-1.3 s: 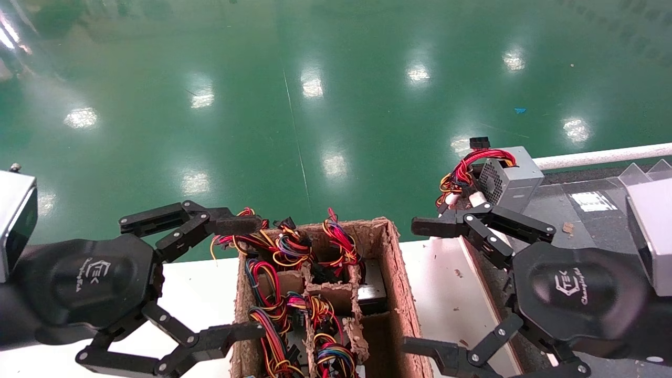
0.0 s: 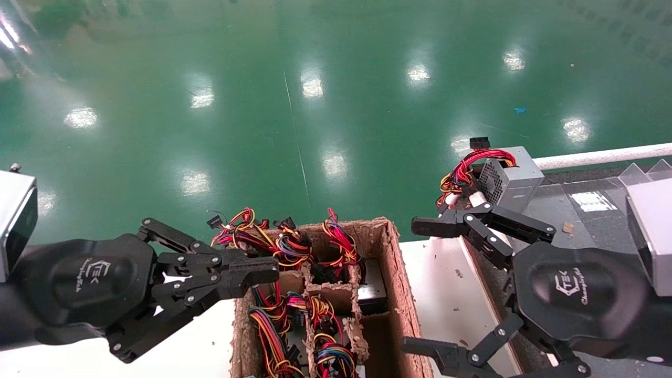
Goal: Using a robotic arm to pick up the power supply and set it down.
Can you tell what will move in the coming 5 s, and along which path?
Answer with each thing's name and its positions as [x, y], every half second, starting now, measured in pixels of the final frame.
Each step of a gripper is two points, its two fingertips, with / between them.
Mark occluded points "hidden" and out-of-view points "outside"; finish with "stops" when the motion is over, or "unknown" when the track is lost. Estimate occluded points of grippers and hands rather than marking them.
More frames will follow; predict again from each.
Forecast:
gray power supply with colored cables: [334, 271] [334, 271] [334, 271] [334, 271] [334, 271] [335, 271] [357, 246] [442, 147] [519, 80] [535, 120] [551, 160]
robot's left gripper: [279, 278]/[279, 265] [279, 275]/[279, 268] [278, 286]/[277, 258] [269, 313]/[270, 237] [257, 334]/[260, 224] stops
robot's right gripper: [405, 343]/[411, 248] [405, 338]/[412, 246] [392, 296]/[407, 235] [358, 272]/[377, 230] [336, 259]/[351, 228] [335, 250]/[343, 235] [346, 199]/[349, 194] [455, 17]/[460, 12] outside [665, 62]/[671, 57] [587, 99]/[591, 95]

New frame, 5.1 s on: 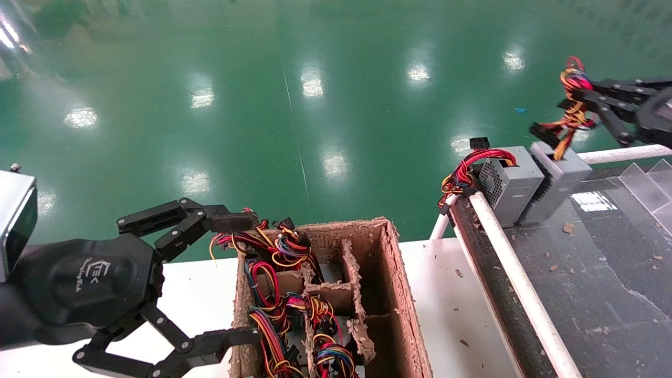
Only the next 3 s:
gray power supply with colored cables: [554, 168] [548, 169] [542, 169] [537, 170] stops
robot's right gripper: [576, 97]/[580, 94] [555, 95]/[560, 91] [547, 101]/[557, 92] [511, 122]/[532, 99] [471, 164]/[496, 124] [438, 220]/[457, 164] [411, 306]/[421, 225]

